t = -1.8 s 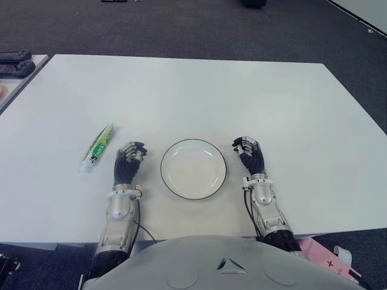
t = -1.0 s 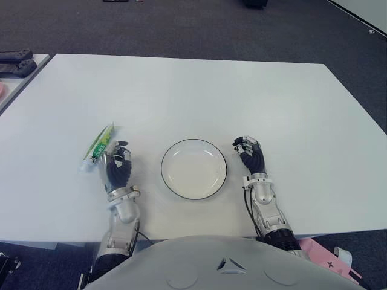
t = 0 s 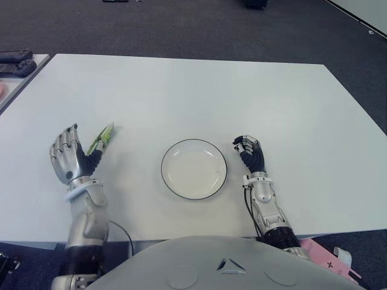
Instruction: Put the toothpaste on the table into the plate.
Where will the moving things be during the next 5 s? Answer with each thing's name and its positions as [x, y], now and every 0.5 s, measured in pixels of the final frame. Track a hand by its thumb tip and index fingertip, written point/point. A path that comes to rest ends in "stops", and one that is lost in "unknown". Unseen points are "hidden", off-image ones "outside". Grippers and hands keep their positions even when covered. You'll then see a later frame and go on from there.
green toothpaste tube: [98, 147] [98, 147] [98, 147] [98, 146] [97, 145] [101, 147] [105, 150] [105, 153] [104, 157] stops
left robot hand: [102, 140]/[76, 124] [100, 140]/[77, 126] [99, 140]/[77, 127] [105, 142]/[89, 127] [111, 143]/[100, 128] [122, 145]/[114, 129] [132, 150]/[127, 134] [133, 156]/[131, 139] [129, 155]/[128, 140] [126, 152]/[127, 143] [119, 151]/[121, 145]

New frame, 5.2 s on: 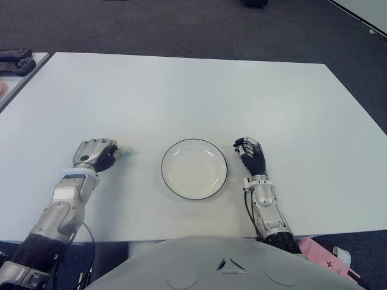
green toothpaste tube: [103, 159] [103, 161] [103, 162] [103, 164] [103, 166] [103, 167] [103, 167] [103, 167] [105, 168] stops
left robot hand: [115, 151]/[117, 146] [112, 151]/[113, 146] [109, 152]/[110, 145] [110, 154]/[109, 142] [111, 157]/[109, 139] [112, 160]/[109, 139] [114, 163]/[110, 141] [116, 167]/[111, 143] [119, 171]/[114, 148] [126, 172]/[117, 149] [136, 170]/[122, 144]

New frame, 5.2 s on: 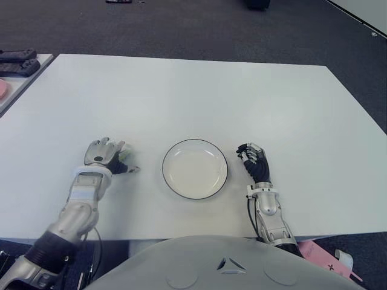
green toothpaste tube: [106, 169] [107, 169] [107, 170] [106, 171] [101, 176] [89, 189] [86, 193] [86, 195] [87, 197] [87, 200] [87, 201]
left robot hand: [140, 169]/[124, 143] [143, 166]/[124, 140] [144, 164]/[125, 143] [145, 163]/[127, 146] [139, 161]/[126, 149] [125, 160]/[123, 153] [120, 156]/[122, 155] [117, 153]/[121, 154] [118, 156]/[123, 157] [108, 150]/[111, 143] [87, 138]/[71, 118]

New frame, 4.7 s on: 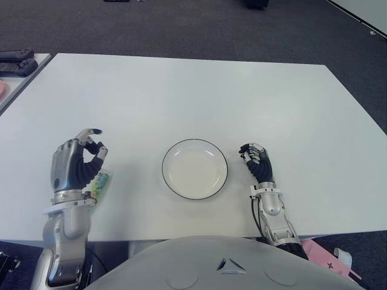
green toothpaste tube: [87, 201] [87, 201] [87, 201] [87, 202] [86, 204] [86, 204] [88, 205] [90, 207] [90, 209] [90, 211] [91, 213]
left robot hand: [101, 144]/[102, 132] [77, 134]/[51, 108] [58, 137]/[31, 113] [52, 146]/[27, 124] [75, 168]/[54, 148] [100, 196]/[84, 173] [105, 210]/[92, 185] [108, 218]/[95, 192] [111, 218]/[97, 192] stops

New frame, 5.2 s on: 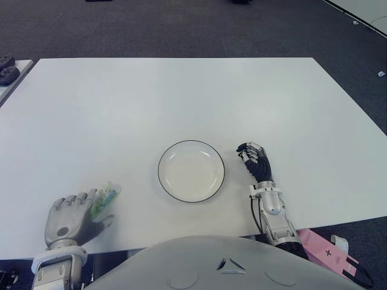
green toothpaste tube: [91, 213] [89, 214] [85, 214] [83, 214] [83, 214] [82, 195] [90, 169] [105, 143] [130, 129] [163, 133] [179, 146]
left robot hand: [114, 216]/[96, 190] [111, 212]/[100, 193] [99, 211]/[96, 197] [98, 211]/[95, 197] [97, 211]/[94, 197] [100, 192]/[98, 180] [107, 167]/[107, 156] [121, 143]/[123, 131] [147, 133]/[151, 120] [178, 140]/[185, 129] [192, 153]/[200, 143]
right robot hand: [239, 154]/[236, 151] [240, 154]/[237, 151] [241, 153]/[238, 150] [244, 153]/[241, 150] [245, 153]/[242, 150] [246, 153]/[244, 149] [246, 153]/[244, 149] [245, 152]/[243, 148] stops

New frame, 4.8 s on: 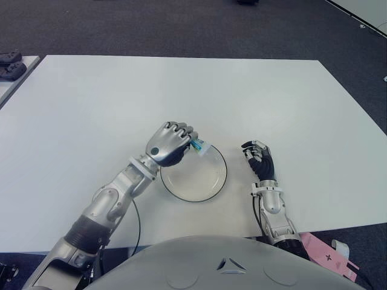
green toothpaste tube: [175, 138] [184, 157] [184, 165] [185, 173] stops
left robot hand: [189, 146]/[197, 135] [196, 164]/[205, 155] [195, 172]/[204, 164] [197, 176]/[197, 158] [200, 175]/[199, 141] [199, 172]/[199, 132] [187, 149]/[180, 113] [157, 126]/[140, 100] [142, 122]/[120, 104] [141, 128]/[121, 114] [140, 133]/[129, 123]

